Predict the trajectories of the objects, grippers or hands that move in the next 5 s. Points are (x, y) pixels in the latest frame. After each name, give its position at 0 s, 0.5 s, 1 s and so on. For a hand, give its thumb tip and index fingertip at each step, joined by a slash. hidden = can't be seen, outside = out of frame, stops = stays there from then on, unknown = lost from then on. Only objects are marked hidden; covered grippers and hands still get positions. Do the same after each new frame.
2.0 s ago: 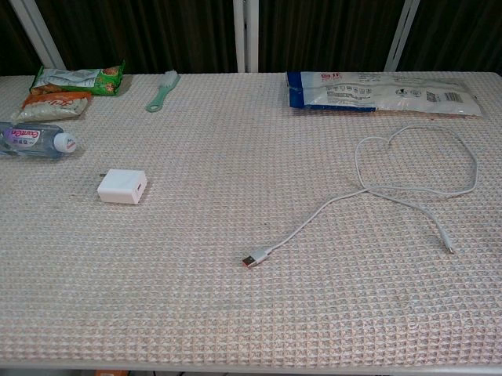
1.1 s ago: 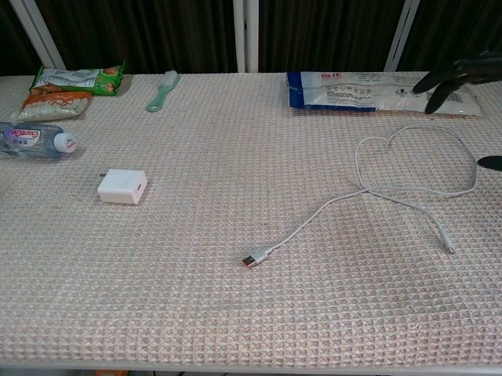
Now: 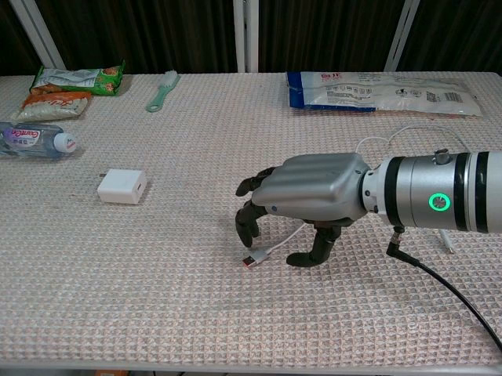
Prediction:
white USB cable: (384, 188) (384, 188) (384, 188) (384, 188) (384, 188) (384, 188) (385, 187) (389, 182) (403, 174) (417, 160) (423, 160)
left robot hand: outside outside outside outside outside outside outside outside (0, 156)/(35, 102) (74, 183)/(117, 130) (98, 204)/(137, 157)
right robot hand: (289, 260)/(248, 245) (277, 262)/(244, 252) (277, 261)/(248, 252) (275, 261)/(251, 253) (271, 262)/(252, 254) (270, 263)/(250, 254) (268, 256)/(255, 250) (280, 230)/(266, 224) (322, 167)/(307, 158) (371, 110)/(358, 99) (398, 101)/(385, 89)

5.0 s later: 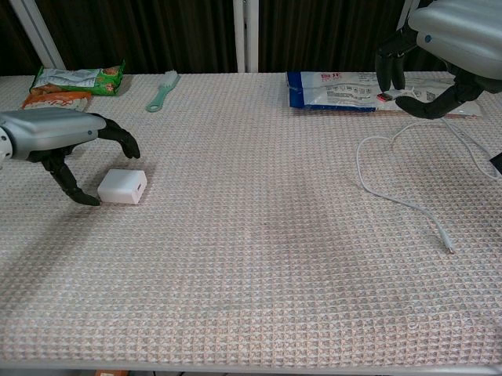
white USB wall charger: (122, 186) (122, 186) (123, 186) (129, 152) (132, 116) (139, 92) (159, 87) (168, 87) (171, 89) (172, 91) (173, 93)
white USB cable: (423, 160) (424, 161) (425, 162) (415, 162) (389, 160) (361, 152) (347, 149) (342, 149) (340, 149) stops
left robot hand: (98, 204)/(137, 157) (105, 204)/(135, 168) (115, 202)/(139, 170) (123, 170)/(143, 135) (129, 134)/(143, 98) (141, 108)/(141, 73) (163, 104)/(159, 69) (172, 103)/(168, 69) (174, 105)/(172, 71) (176, 107)/(174, 73) (177, 109)/(176, 76)
right robot hand: (398, 101)/(385, 89) (402, 105)/(390, 94) (409, 107)/(397, 96) (368, 108)/(355, 98) (299, 111)/(288, 102) (242, 98)/(233, 87) (218, 89)/(210, 78) (211, 89)/(203, 78) (208, 92)/(201, 81) (207, 95)/(199, 84) (203, 97)/(196, 86)

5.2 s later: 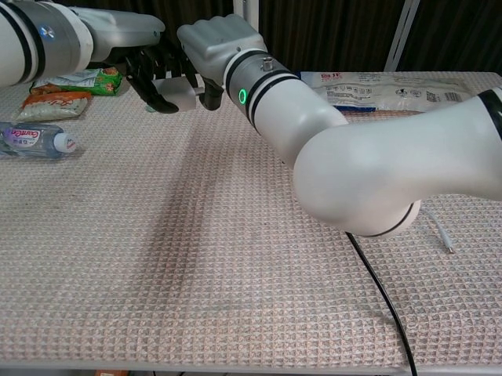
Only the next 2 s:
white USB wall charger: (173, 94) (171, 96) (167, 105) (154, 134) (146, 156)
white USB cable: (338, 152) (337, 153) (336, 157) (333, 165) (332, 172)
left robot hand: (177, 110)/(177, 77) (174, 113)/(176, 79) (170, 120)/(170, 88) (136, 136)/(146, 98) (98, 139)/(119, 90)
right robot hand: (202, 98)/(195, 87) (200, 100)/(194, 89) (222, 112)/(199, 62) (284, 111)/(260, 39) (344, 106)/(330, 47)

